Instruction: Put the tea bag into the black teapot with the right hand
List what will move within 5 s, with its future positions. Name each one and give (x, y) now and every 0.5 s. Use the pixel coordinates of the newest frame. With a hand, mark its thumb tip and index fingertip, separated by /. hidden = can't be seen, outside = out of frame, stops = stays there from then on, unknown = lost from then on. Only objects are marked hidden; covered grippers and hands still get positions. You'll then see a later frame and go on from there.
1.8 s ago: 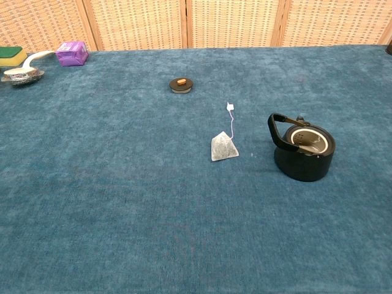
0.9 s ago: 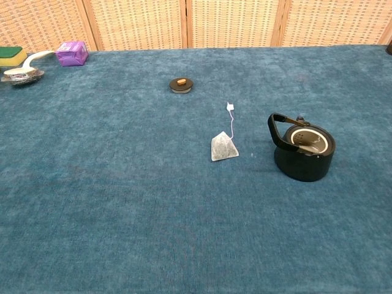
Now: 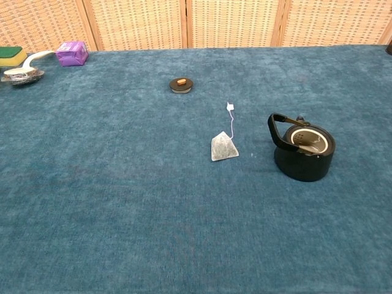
right robot hand: outside (325, 40)/(317, 26) (276, 61)/(269, 49) (251, 79)/(245, 68) (230, 95)/(225, 86) (228, 102)/(223, 94) (226, 107)/(222, 99) (228, 109)/(225, 102) (229, 110)/(228, 104) stops

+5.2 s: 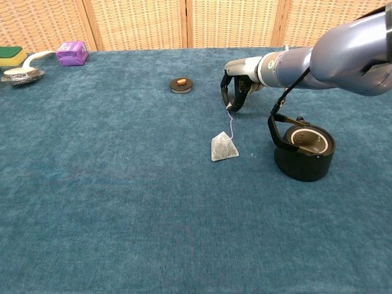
white tea bag: (224, 148) (224, 148) (224, 148) (224, 148) (224, 147) (269, 88) (281, 100) (308, 90) (288, 110) (318, 124) (310, 131)
right robot hand: (228, 110)/(227, 105) (229, 110)/(228, 106) (229, 110)/(229, 107) (227, 97)/(228, 94) (244, 70)/(246, 67) (274, 29)/(277, 25) (300, 6)/(304, 3) (327, 1)/(331, 0) (339, 5)/(344, 0) (352, 11)/(356, 6) (354, 37)/(358, 31)

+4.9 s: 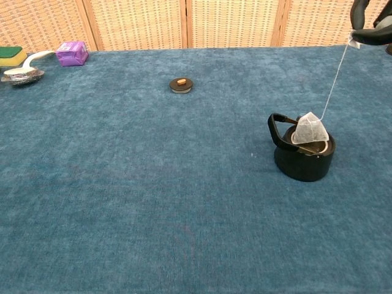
white tea bag: (310, 130) (311, 132) (310, 139) (307, 141) (307, 141) (307, 141) (307, 141) (307, 141) (306, 141) (306, 146) (305, 148)
right robot hand: (353, 35)/(357, 29) (358, 47)/(363, 41) (365, 71)/(370, 65) (358, 100)/(362, 94) (354, 116)/(357, 111) (376, 120)/(349, 103) (384, 120)/(335, 112) (365, 127)/(318, 128) (353, 136)/(312, 137) (345, 147)/(308, 145) (351, 134)/(311, 134)

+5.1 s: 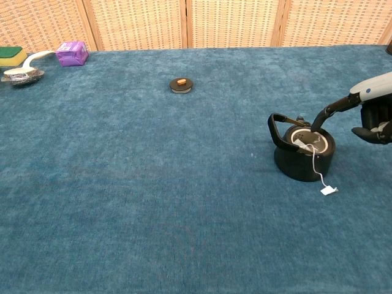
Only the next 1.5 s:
right robot hand: (352, 130)/(312, 130) (367, 107)/(324, 104) (384, 91)/(342, 78) outside

